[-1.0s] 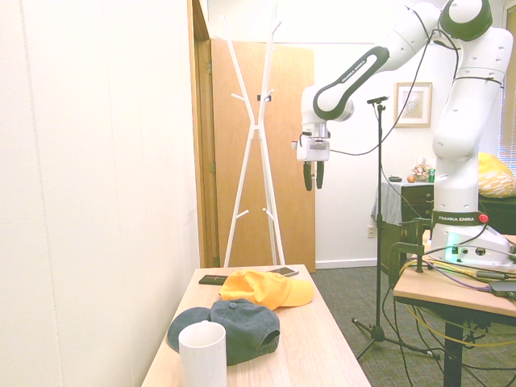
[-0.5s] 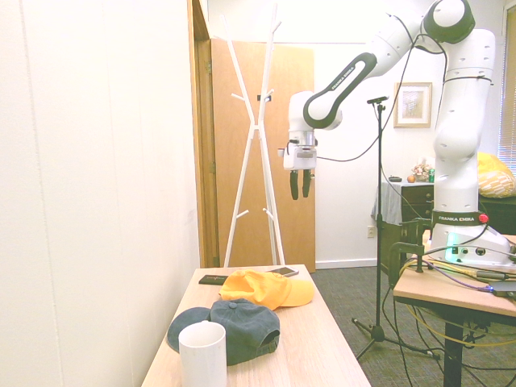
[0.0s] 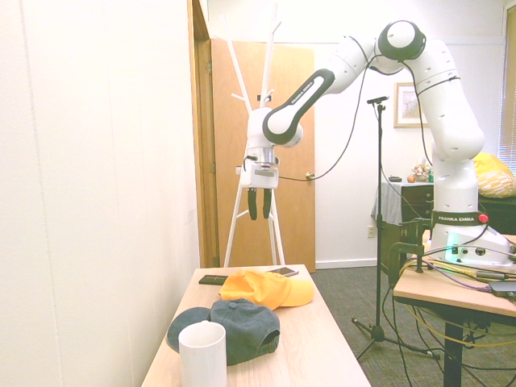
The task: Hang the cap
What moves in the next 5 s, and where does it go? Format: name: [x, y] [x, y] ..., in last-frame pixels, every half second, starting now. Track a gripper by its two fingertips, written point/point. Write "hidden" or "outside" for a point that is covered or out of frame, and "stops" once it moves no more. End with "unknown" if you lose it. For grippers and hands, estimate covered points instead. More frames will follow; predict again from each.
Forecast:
yellow baseball cap: [264, 289] [264, 289] [264, 289] [264, 289] [264, 289] [264, 288] [263, 288] [261, 272] [256, 234] [260, 198] [270, 168]
robot gripper: [254, 219]/[266, 219] [228, 245]/[241, 243] [227, 258]/[241, 255] [232, 268]/[246, 263] [237, 276]/[251, 269] [241, 275]/[251, 269] [244, 273]/[251, 269] [248, 256]/[252, 252] [251, 215]/[254, 212] [259, 178]/[262, 175] [269, 148]/[272, 146]

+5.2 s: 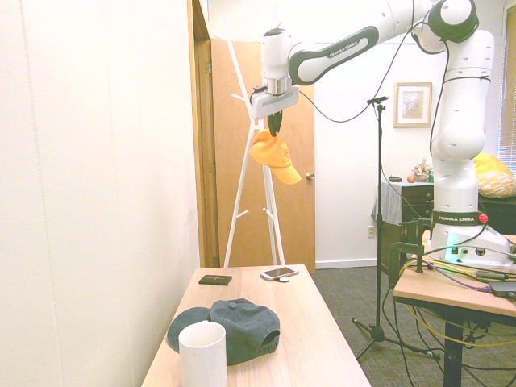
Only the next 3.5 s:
yellow baseball cap: [274, 156] [281, 133] [279, 106] [277, 106] [276, 106] [274, 108] [273, 114] [271, 120]
robot gripper: [273, 136]/[277, 134] [281, 114]/[285, 110] [281, 85]/[285, 82] [280, 86]/[284, 83] [278, 87]/[282, 84] [276, 90]/[280, 87] [273, 96]/[280, 93] [271, 102]/[279, 99]

